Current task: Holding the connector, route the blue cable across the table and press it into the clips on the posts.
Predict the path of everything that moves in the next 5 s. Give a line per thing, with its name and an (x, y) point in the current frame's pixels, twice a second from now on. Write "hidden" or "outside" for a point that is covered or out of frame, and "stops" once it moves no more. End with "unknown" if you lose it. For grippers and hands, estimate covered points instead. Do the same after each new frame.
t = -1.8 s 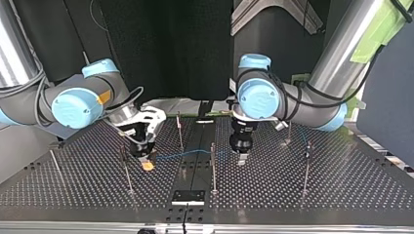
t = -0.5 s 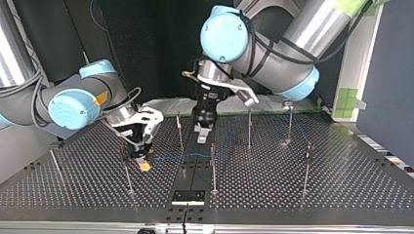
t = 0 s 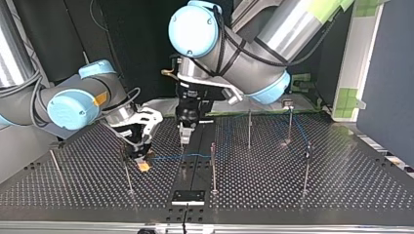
blue cable with connector: (239, 134) (239, 134) (239, 134) (239, 134) (239, 134) (239, 133) (239, 130) (239, 127) stops
robot's left gripper: (184, 137) (182, 144) (182, 161) (187, 168) (190, 166) (195, 154) (195, 145) (196, 130) (199, 114) (199, 106) (190, 113)
robot's right gripper: (148, 160) (148, 160) (148, 160) (148, 160) (148, 160) (149, 158) (150, 145) (156, 122) (158, 108) (162, 104) (156, 106)

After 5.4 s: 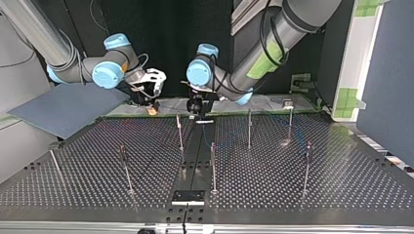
robot's left gripper: (192, 118) (196, 126) (196, 136) (195, 135) (197, 124) (189, 115) (174, 100) (163, 102) (161, 107) (161, 112) (160, 119)
robot's right gripper: (154, 108) (151, 113) (143, 124) (140, 125) (140, 123) (140, 122) (136, 122) stops

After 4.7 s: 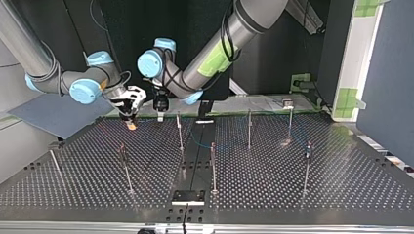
blue cable with connector: (232, 127) (232, 127) (232, 127) (232, 127) (230, 127) (224, 128) (219, 129) stops
robot's left gripper: (160, 117) (161, 120) (162, 122) (164, 122) (159, 122) (148, 126) (140, 128) (138, 135) (139, 151) (147, 164) (149, 160)
robot's right gripper: (135, 122) (135, 122) (135, 122) (136, 122) (134, 126) (116, 139) (99, 146) (98, 146) (97, 149) (97, 151) (96, 155)

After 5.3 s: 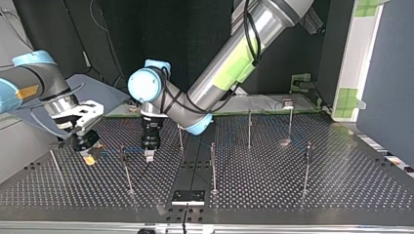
robot's left gripper: (149, 158) (151, 156) (147, 149) (145, 138) (147, 137) (157, 133) (176, 116) (190, 98) (199, 88) (216, 89) (235, 88)
robot's right gripper: (96, 155) (97, 154) (98, 154) (100, 154) (102, 153) (108, 152) (110, 152) (108, 152) (103, 153) stops

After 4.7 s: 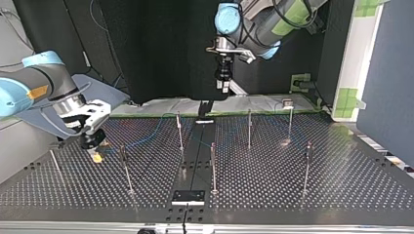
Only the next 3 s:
robot's left gripper: (222, 90) (237, 83) (241, 73) stops

